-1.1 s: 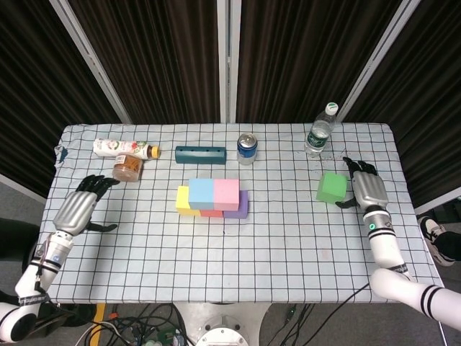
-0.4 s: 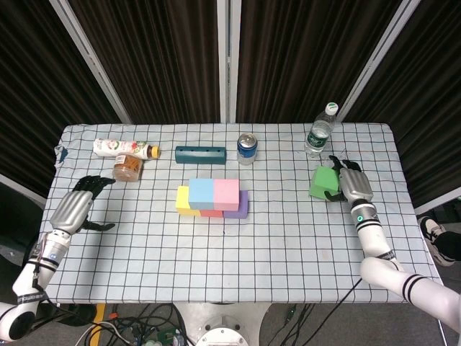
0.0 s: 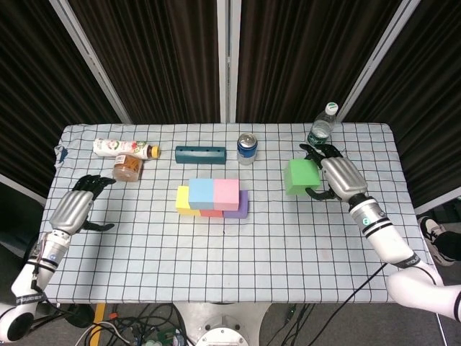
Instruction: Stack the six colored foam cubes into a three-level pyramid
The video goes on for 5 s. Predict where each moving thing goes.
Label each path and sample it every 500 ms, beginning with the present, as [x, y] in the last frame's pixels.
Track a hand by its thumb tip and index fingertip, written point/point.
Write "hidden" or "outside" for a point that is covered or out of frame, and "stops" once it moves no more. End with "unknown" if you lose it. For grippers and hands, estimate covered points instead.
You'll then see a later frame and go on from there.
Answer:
green foam cube: [302, 177] [244, 178] [221, 182] [214, 185] [213, 183] [210, 183] stops
left robot hand: [115, 225]/[116, 181] [107, 225]/[108, 182] [108, 233]/[109, 190] [107, 234]/[108, 191] [107, 234]/[107, 192] [107, 234]/[107, 192] [107, 235]/[107, 192] [106, 235]/[106, 192] [105, 234]/[105, 192] stops
right robot hand: [306, 189]/[300, 146] [251, 190]/[231, 145] [227, 193]/[210, 149] [218, 198]/[205, 153] [216, 194]/[207, 149] [214, 195]/[204, 150] [214, 197]/[204, 151] [215, 197]/[206, 151] [212, 195]/[205, 150] stops

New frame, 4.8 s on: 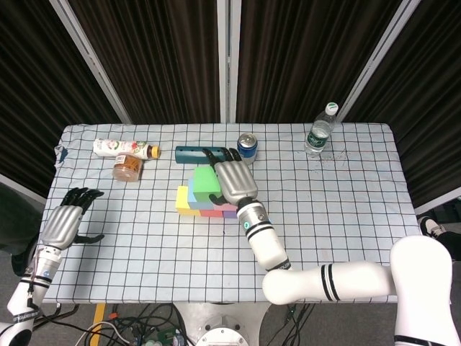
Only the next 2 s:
left robot hand: [104, 236]/[104, 193] [101, 235]/[100, 192] [91, 233]/[87, 191] [62, 238]/[48, 196] [63, 260]/[50, 218]
right robot hand: [210, 195]/[202, 149] [213, 196]/[205, 150] [233, 196]/[227, 149] [318, 203]/[323, 156] [375, 248]/[387, 205]

